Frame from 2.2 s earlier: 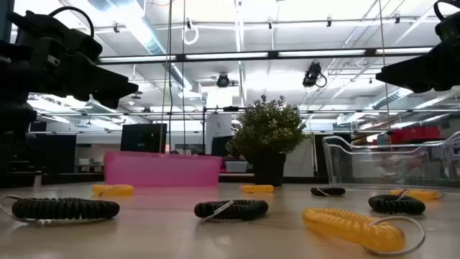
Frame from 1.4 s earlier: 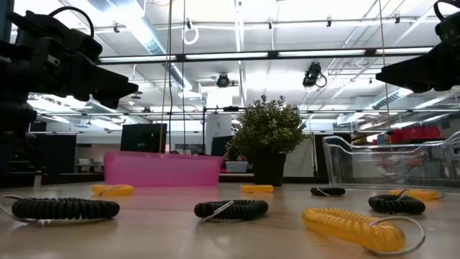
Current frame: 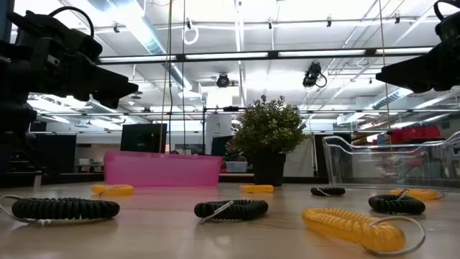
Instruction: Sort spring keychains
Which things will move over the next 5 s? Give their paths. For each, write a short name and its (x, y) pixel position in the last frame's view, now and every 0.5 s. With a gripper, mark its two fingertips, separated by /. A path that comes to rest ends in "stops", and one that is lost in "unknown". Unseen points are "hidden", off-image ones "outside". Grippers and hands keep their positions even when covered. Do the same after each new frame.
robot's right gripper: (380, 73)/(375, 77) (380, 73)/(375, 77) (380, 73)/(375, 77) (380, 73)/(375, 77) (380, 73)/(375, 77) (380, 70)/(375, 77) outside/(401, 6) outside outside/(374, 7) (402, 79)/(393, 83) (370, 96)/(364, 100)

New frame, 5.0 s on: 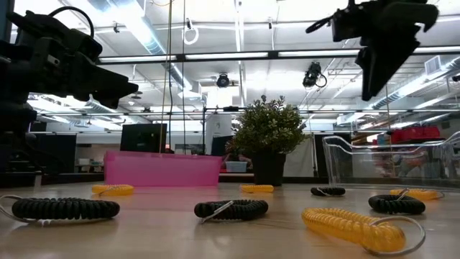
yellow spring keychain: (415, 194) (415, 194) (415, 194) (415, 194) (415, 194) (415, 194) (415, 194) (397, 179) (353, 140) (360, 122) (385, 120)
robot's right gripper: (370, 96)/(364, 100) (317, 67)/(317, 79) (391, 134)/(389, 139) (429, 182)/(426, 180) (407, 186)/(405, 185) (400, 185)/(399, 183) (408, 197)/(403, 195) (415, 200)/(415, 200) (346, 132)/(346, 132) (358, 113)/(358, 113) (390, 111)/(390, 111)

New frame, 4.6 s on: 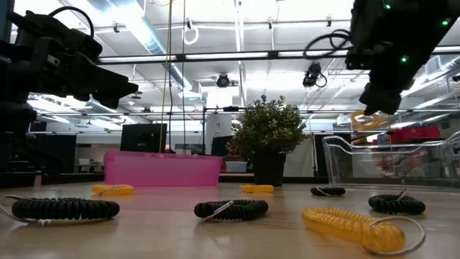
yellow spring keychain: (367, 120) (390, 119) (405, 169) (422, 186) stops
robot's right gripper: (366, 112)/(367, 112) (390, 111)/(390, 111) (391, 116)/(395, 110) (388, 120)/(396, 109) (371, 134)/(375, 126) (328, 101)/(319, 108) (308, 49)/(296, 62) (281, 39)/(268, 53) (306, 53)/(282, 67) (323, 176)/(291, 167) (340, 240)/(308, 223)

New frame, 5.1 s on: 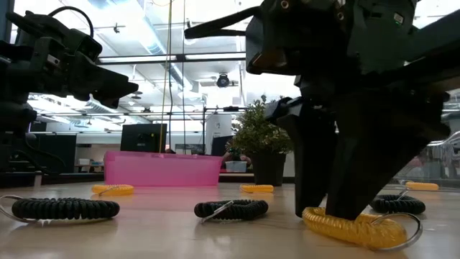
yellow spring keychain: (356, 228) (350, 189) (352, 116) (349, 72) (352, 79) (363, 98) (374, 116) (380, 133) (393, 170) (396, 183) (396, 185)
robot's right gripper: (342, 240)/(314, 227) (337, 218)/(337, 218) (342, 96)/(342, 96) (349, 59)/(349, 59) (346, 67)/(346, 67) (377, 103)/(377, 103) (384, 109)/(385, 107) (379, 117)/(390, 104) (375, 123)/(387, 110) (367, 128)/(376, 118) (297, 119)/(304, 116)

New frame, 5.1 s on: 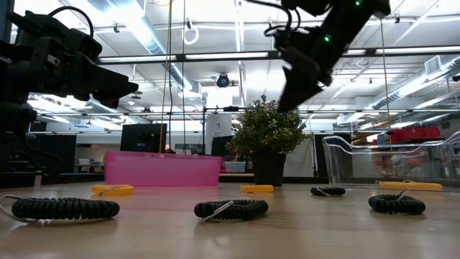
yellow spring keychain: (257, 189) (257, 189) (254, 186) (276, 150) (305, 107) (350, 84) (377, 97) (391, 164) (394, 180) stops
robot's right gripper: (279, 111)/(285, 111) (258, 143)/(261, 142) (265, 203)/(267, 198) (272, 191)/(272, 190) (306, 114)/(306, 113) (360, 80)/(360, 79) (384, 101)/(387, 99) (379, 108)/(391, 98) (378, 110)/(392, 98) (376, 114)/(388, 103) (317, 102)/(322, 105)

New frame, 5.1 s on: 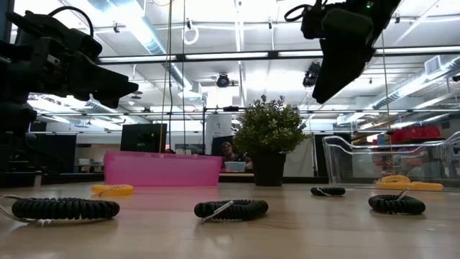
black spring keychain: (328, 191) (328, 191) (327, 191) (320, 154) (313, 118) (314, 75) (322, 28) (283, 30) hidden hidden hidden
robot's left gripper: (136, 87)/(126, 81) (136, 87)/(126, 81) (136, 87)/(126, 81) (136, 87)/(126, 81) (136, 87)/(126, 81) (136, 87)/(126, 81) (136, 87)/(126, 81) (136, 87)/(126, 81) (138, 66)/(129, 59) (130, 10)/outside outside
robot's right gripper: (314, 99)/(318, 103) (316, 128)/(319, 127) (329, 205)/(331, 199) (335, 197)/(335, 196) (323, 141)/(323, 141) (308, 46)/(308, 46) (325, 24)/(325, 24) (267, 7)/(267, 7) outside outside (224, 1)/(224, 1)

